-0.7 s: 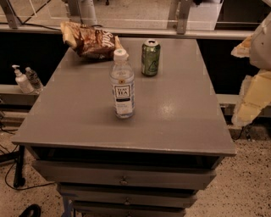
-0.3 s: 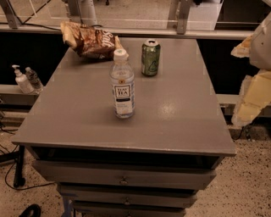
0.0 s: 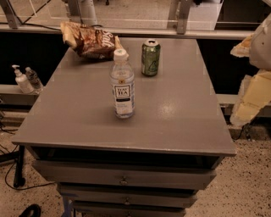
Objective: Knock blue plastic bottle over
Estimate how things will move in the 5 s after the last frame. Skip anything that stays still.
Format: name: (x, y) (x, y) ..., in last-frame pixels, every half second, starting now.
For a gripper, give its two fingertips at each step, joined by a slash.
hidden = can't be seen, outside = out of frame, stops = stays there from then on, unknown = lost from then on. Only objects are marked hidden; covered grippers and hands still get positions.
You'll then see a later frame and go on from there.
robot gripper: (236, 123)/(232, 53) (218, 120)/(225, 59) (197, 115)/(211, 61) (176, 111)/(193, 62) (155, 106)/(176, 63) (151, 107)/(172, 64) (139, 111)/(160, 68) (124, 113)/(145, 67) (111, 112)/(131, 68) (104, 106)/(120, 72) (106, 95)/(113, 80)

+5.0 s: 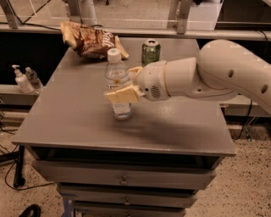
clear plastic bottle with blue-white label: (119, 86) (124, 82) (129, 78) (134, 77) (138, 83) (142, 89) (142, 97) (138, 100) (137, 105) (137, 109) (137, 109)
robot gripper: (106, 95)/(113, 80) (113, 92)/(117, 77) (120, 90)/(122, 73) (126, 90)/(127, 73) (132, 97)/(131, 79) (138, 104)/(136, 85) (138, 112)/(136, 92) (133, 114)/(133, 95) (134, 122)/(133, 85) (138, 128)/(137, 73) (143, 123)/(147, 70)

